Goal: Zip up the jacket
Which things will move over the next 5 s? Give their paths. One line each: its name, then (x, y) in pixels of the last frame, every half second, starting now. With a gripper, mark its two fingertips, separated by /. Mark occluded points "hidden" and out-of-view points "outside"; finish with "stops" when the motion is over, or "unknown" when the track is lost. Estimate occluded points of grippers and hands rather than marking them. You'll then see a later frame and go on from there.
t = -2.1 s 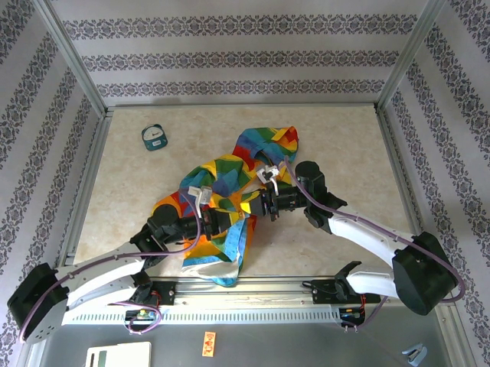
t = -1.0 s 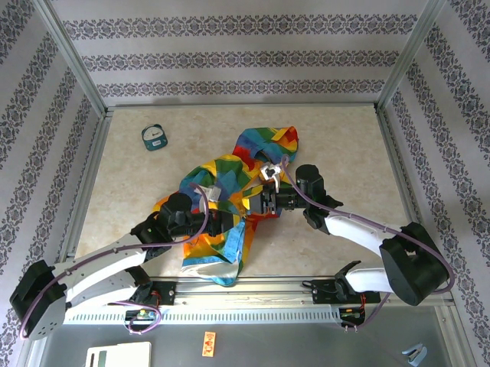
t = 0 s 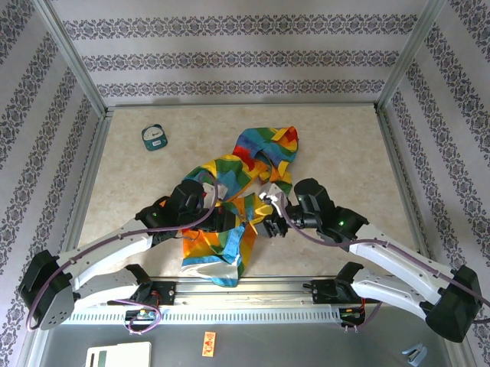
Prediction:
robot's right gripper: (251, 223)/(256, 212) (246, 236)/(251, 223) (245, 240)/(249, 229) (245, 237)/(249, 229) (249, 227)/(251, 222) (245, 228)/(248, 220) (243, 227)/(245, 222) (244, 226)/(245, 223) (242, 223)/(243, 223) (242, 220)/(242, 220) (242, 217)/(242, 217)

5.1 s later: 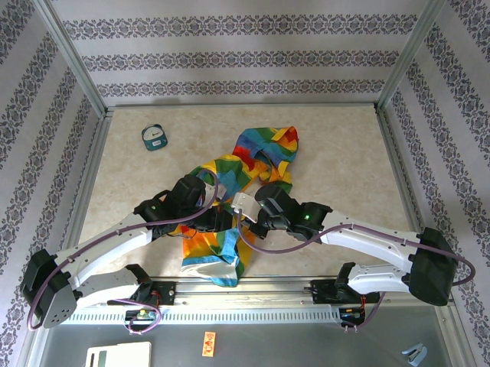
rainbow striped jacket: (230, 203) (230, 203) (230, 203) (230, 203) (236, 199) (245, 193) (251, 189) (252, 188) (252, 188) (251, 187) (246, 185)
robot's left gripper: (235, 225)/(235, 225) (231, 227)/(231, 227) (225, 223)/(225, 223) (220, 224)/(220, 224) (211, 229)/(211, 229) (201, 227)/(201, 227) (196, 229)/(197, 229) (215, 202)/(230, 210) (225, 192)/(240, 204) (234, 191)/(234, 191) (223, 180)/(223, 180)
robot's right gripper: (242, 216)/(242, 216) (242, 211)/(242, 211) (241, 195)/(241, 195) (247, 177)/(247, 177) (260, 156)/(261, 156) (277, 144)/(277, 144) (285, 139)/(286, 139) (283, 146)/(283, 145) (278, 148)/(278, 148) (278, 148)/(278, 148) (286, 143)/(286, 143)

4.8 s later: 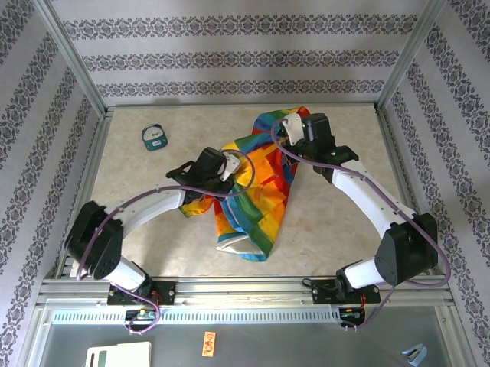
rainbow striped jacket: (250, 184) (239, 185) (230, 186) (228, 188) (224, 196) (225, 197) (225, 197) (223, 199) stops
robot's left gripper: (227, 183)/(227, 183) (216, 177)/(216, 177) (207, 175)/(207, 175) (195, 182)/(195, 182) (198, 197)/(198, 197) (195, 229)/(195, 229) (189, 239)/(189, 239) (187, 245)/(187, 245) stops
robot's right gripper: (284, 144)/(284, 144) (283, 145)/(283, 145) (276, 143)/(277, 143) (297, 136)/(297, 135) (284, 148)/(284, 148) (258, 180)/(261, 180) (244, 194)/(250, 193) (228, 199)/(234, 198) (236, 193)/(242, 192) (227, 202)/(234, 201) (227, 198)/(235, 198)

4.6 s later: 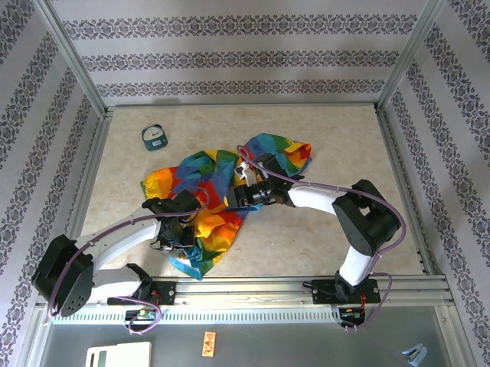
robot's right gripper: (225, 202)/(232, 201) (227, 198)/(235, 197) (225, 203)/(235, 202) (222, 198)/(230, 197) (228, 195)/(237, 193) (226, 205)/(236, 204) (224, 201)/(233, 200) (227, 203)/(236, 202) (228, 203)/(236, 202) (229, 203)/(235, 202) (230, 210)/(236, 209)

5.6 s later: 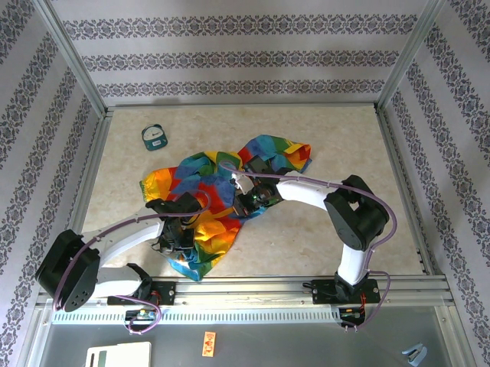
rainbow striped jacket: (221, 202) (221, 201) (223, 197) (230, 187) (236, 185) (242, 183) (244, 187) (244, 191) stops
robot's left gripper: (183, 250)/(183, 250) (184, 242)/(184, 242) (193, 211)/(193, 211) (193, 181)/(193, 181) (181, 178)/(181, 178) (185, 179)/(185, 179) (187, 190)/(189, 190) (145, 177)/(170, 178) (136, 169)/(167, 171) (138, 179)/(167, 180) (142, 174)/(169, 174)
robot's right gripper: (237, 211)/(237, 211) (244, 201)/(244, 201) (266, 161)/(266, 161) (294, 135)/(295, 135) (309, 131)/(309, 131) (310, 132)/(310, 132) (308, 133)/(310, 133) (321, 134)/(347, 132) (331, 168)/(362, 170) (325, 177)/(353, 180) (322, 165)/(349, 167)

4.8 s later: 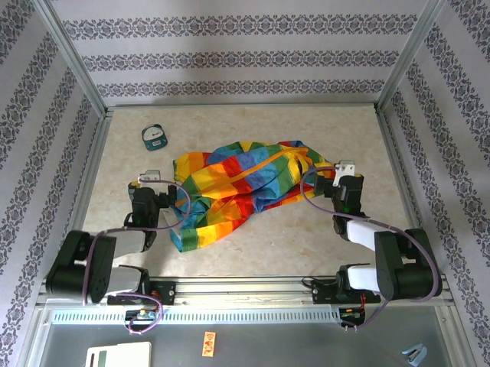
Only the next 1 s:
robot's left gripper: (141, 182)/(168, 182) (143, 174)/(169, 174) (142, 171)/(168, 170)

